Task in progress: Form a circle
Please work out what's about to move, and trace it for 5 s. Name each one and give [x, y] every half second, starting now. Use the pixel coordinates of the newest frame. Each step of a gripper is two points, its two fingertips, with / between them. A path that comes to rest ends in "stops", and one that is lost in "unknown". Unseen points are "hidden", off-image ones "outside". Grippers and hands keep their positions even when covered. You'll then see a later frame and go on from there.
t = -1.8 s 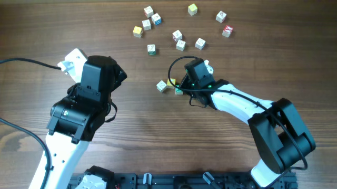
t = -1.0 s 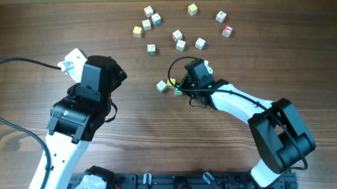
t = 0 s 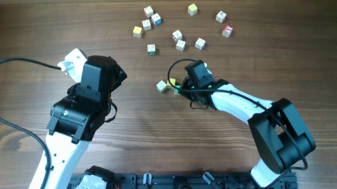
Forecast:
robot's right gripper: [184, 90]/[184, 90] [184, 90]/[184, 90] [184, 90]/[184, 90] [183, 90]/[183, 90] [187, 87]/[187, 87] [183, 55]/[184, 55] [167, 64]/[168, 64] [161, 71]/[162, 71] [166, 75]/[166, 75] [166, 76]/[166, 76] [166, 78]/[166, 78]

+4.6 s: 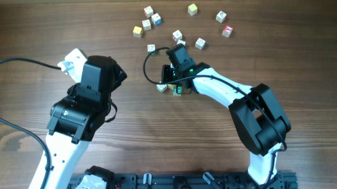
robot's right gripper: [165, 75]/[165, 75] [166, 78]/[166, 78] [164, 75]/[164, 75] [179, 83]/[180, 83] [171, 92]/[171, 92] [169, 89]/[169, 89] [169, 89]/[169, 89] [170, 90]/[170, 90] [172, 92]/[173, 92] [173, 92]/[173, 92] [172, 81]/[172, 81]

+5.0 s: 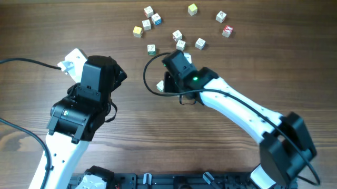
robot's right gripper: [172, 81]/[172, 81] [183, 76]/[183, 76] [182, 80]/[182, 80] [182, 82]/[182, 82] [182, 83]/[182, 83] [182, 83]/[182, 83] [182, 84]/[182, 84] [181, 83]/[181, 83] [180, 84]/[180, 84] stops

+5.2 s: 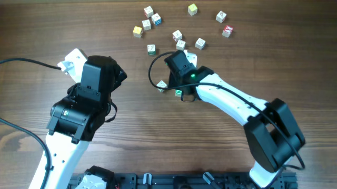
robot's right gripper: [178, 78]/[178, 78] [149, 72]/[162, 67] [146, 75]/[158, 70] [144, 80]/[156, 74] [145, 81]/[152, 77] [147, 80]/[149, 79] [147, 81]/[149, 80] [148, 82]/[150, 80] [148, 79]/[151, 78] [149, 77]/[149, 77] [148, 81]/[150, 81]

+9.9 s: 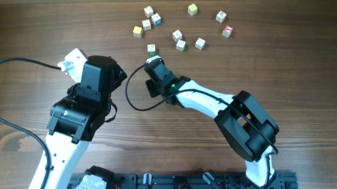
white picture block: [200, 44] [200, 44] [200, 44] [200, 44] [200, 44] hidden hidden hidden hidden [191, 65] [177, 80]
robot's right gripper: [154, 81]/[154, 81] [154, 81]/[154, 81] [154, 81]/[154, 81] [154, 80]/[154, 80] [156, 60]/[165, 56] [178, 45]/[203, 43] [184, 33]/[207, 34] [199, 40]/[207, 43] [206, 37]/[212, 39] [180, 72]/[187, 74] [156, 105]/[163, 105]

